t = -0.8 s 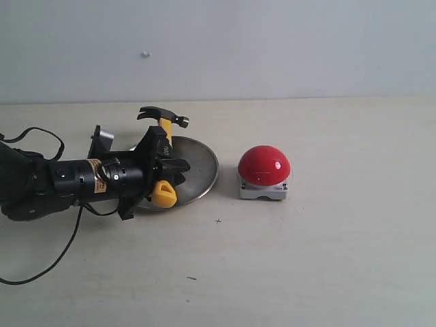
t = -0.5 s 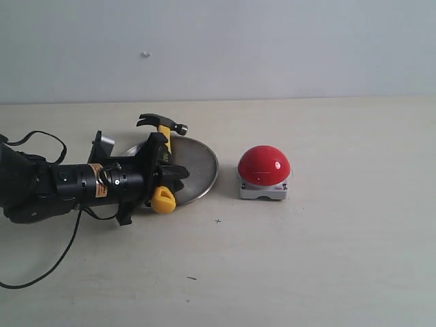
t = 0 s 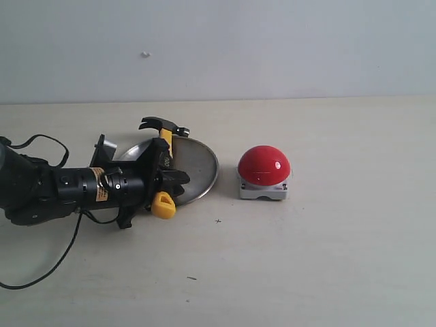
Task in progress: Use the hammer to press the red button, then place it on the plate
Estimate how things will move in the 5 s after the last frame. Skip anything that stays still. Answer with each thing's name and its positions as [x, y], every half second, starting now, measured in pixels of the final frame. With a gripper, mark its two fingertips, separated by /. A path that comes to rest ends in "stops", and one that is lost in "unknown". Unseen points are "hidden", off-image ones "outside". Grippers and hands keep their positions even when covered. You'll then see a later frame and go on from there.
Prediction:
robot's left gripper: [185, 189]/[191, 178] [185, 191]/[193, 175] [183, 194]/[194, 173] [164, 198]/[173, 177] [163, 193]/[172, 172] [159, 202]/[169, 182] [149, 199]/[157, 178] [148, 179]/[149, 176] [47, 75]/[47, 75] outside outside

